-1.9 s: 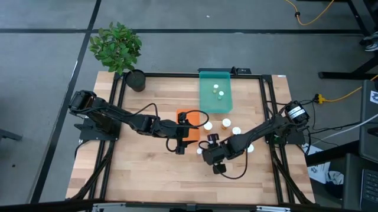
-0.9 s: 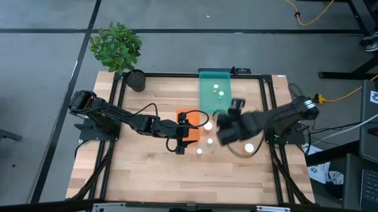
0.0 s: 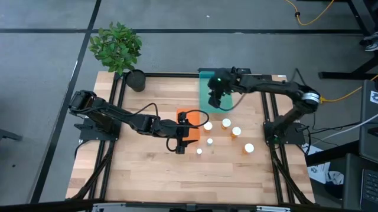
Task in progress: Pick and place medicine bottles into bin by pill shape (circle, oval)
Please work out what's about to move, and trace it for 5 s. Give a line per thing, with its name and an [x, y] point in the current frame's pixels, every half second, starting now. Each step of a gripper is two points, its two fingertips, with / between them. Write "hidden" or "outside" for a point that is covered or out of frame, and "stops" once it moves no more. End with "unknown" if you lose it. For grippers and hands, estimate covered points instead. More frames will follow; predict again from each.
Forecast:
robot's right gripper: [209, 94]/[210, 91] [205, 93]/[206, 90] [204, 94]/[207, 87] [210, 94]/[213, 88] [222, 120]/[223, 111] [224, 140]/[225, 131] [220, 148]/[220, 140] [220, 149]/[219, 140] [219, 149]/[218, 140] [219, 150]/[218, 141] [219, 154]/[218, 145]

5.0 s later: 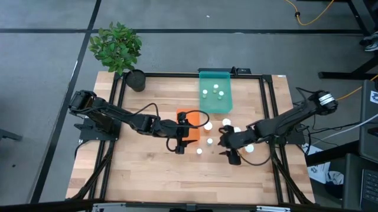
small white-capped vial: [210, 142] [210, 142] [210, 142] [210, 142] [210, 142] [210, 142] [210, 141] [212, 130] [214, 108] [213, 96] [210, 97]
robot's right gripper: [219, 154]/[218, 145] [218, 154]/[216, 145] [220, 153]/[219, 145] [215, 146]/[215, 137] [209, 146]/[208, 137] [209, 146]/[208, 139] [208, 143]/[208, 139] [211, 137]/[211, 132] [213, 105]/[215, 101] [211, 97]/[213, 94] [209, 97]/[211, 94]

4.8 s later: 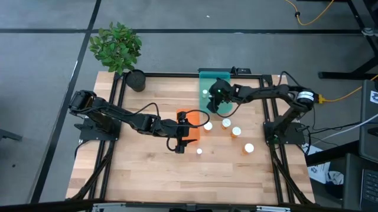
small vial with pink pills: [199, 152] [199, 152] [199, 152] [199, 152] [199, 152] [199, 152] [199, 152] [199, 152] [201, 149] [214, 122] [218, 106]
robot's right gripper: [209, 98]/[212, 95] [209, 97]/[213, 92] [209, 100]/[213, 94] [213, 139]/[212, 131] [211, 153]/[210, 145] [207, 158]/[205, 150] [201, 156]/[199, 149] [199, 155]/[198, 148] [199, 152]/[198, 148] [213, 124]/[215, 120] [216, 105]/[218, 101]

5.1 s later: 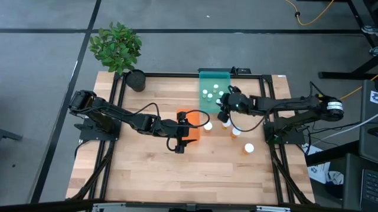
robot's right gripper: [217, 103]/[219, 100] [221, 103]/[223, 100] [220, 103]/[222, 100] [219, 104]/[222, 99] [217, 102]/[221, 96] [219, 111]/[221, 103] [223, 131]/[222, 123] [222, 132]/[221, 124] [216, 131]/[217, 124] [214, 132]/[215, 124] [211, 132]/[212, 124]

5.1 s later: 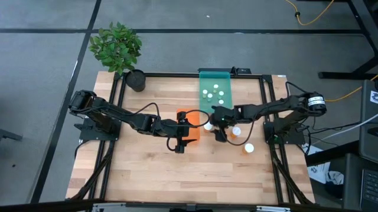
orange pill bottle with white cap: [207, 127] [207, 127] [208, 128] [208, 128] [208, 128] [207, 124] [202, 117] [193, 124] [189, 124] [189, 118] [187, 118]
robot's left gripper: [197, 128]/[197, 139] [197, 128]/[197, 139] [197, 127]/[196, 138] [192, 126]/[192, 137] [183, 124]/[183, 136] [183, 124]/[182, 135] [176, 124]/[175, 136] [168, 123]/[168, 134] [157, 110]/[160, 120] [150, 105]/[153, 114] [153, 107]/[155, 117]
robot's right gripper: [211, 132]/[211, 123] [208, 132]/[208, 122] [208, 131]/[208, 123] [207, 131]/[207, 122] [207, 131]/[207, 123] [207, 129]/[207, 122] [199, 119]/[201, 111] [191, 128]/[192, 121] [187, 128]/[188, 120] [186, 119]/[188, 112] [186, 120]/[188, 113]

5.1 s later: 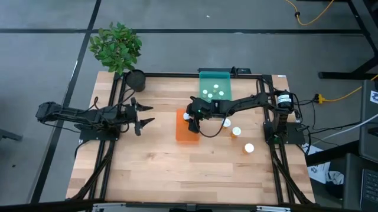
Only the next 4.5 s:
robot's right gripper: [186, 120]/[188, 113] [186, 121]/[188, 112] [184, 116]/[187, 106] [217, 118]/[218, 108] [242, 129]/[245, 119] [257, 144]/[262, 136] [260, 155]/[263, 146] [261, 154]/[262, 144] [254, 153]/[255, 144] [247, 153]/[248, 142]

